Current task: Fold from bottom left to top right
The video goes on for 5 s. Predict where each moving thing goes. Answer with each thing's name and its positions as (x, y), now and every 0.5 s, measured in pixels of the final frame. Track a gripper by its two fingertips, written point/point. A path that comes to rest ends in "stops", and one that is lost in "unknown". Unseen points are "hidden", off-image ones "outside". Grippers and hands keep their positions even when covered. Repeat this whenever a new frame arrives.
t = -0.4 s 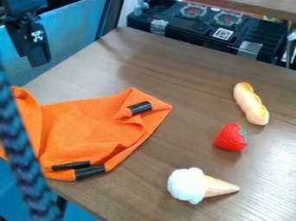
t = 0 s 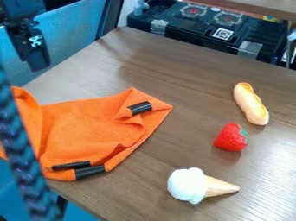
orange cloth with black tape: (80, 132) (80, 132) (80, 132) (80, 132) (80, 132) (80, 132) (80, 131) (81, 129) (86, 126) (92, 123) (103, 121)
black robot gripper: (41, 69)/(25, 60) outside outside outside outside outside outside (31, 88)/(22, 87) (52, 79)/(43, 79) (78, 67)/(69, 69) (102, 65)/(94, 68)

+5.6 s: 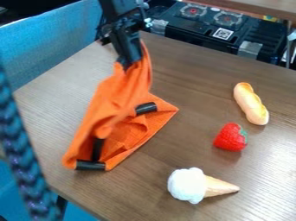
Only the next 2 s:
orange cloth with black tape: (119, 115) (123, 116) (127, 117) stops
black robot gripper: (136, 60)/(127, 64) (147, 71)/(130, 73) (158, 81)/(134, 81) (165, 78)/(141, 81) (169, 66)/(150, 75)

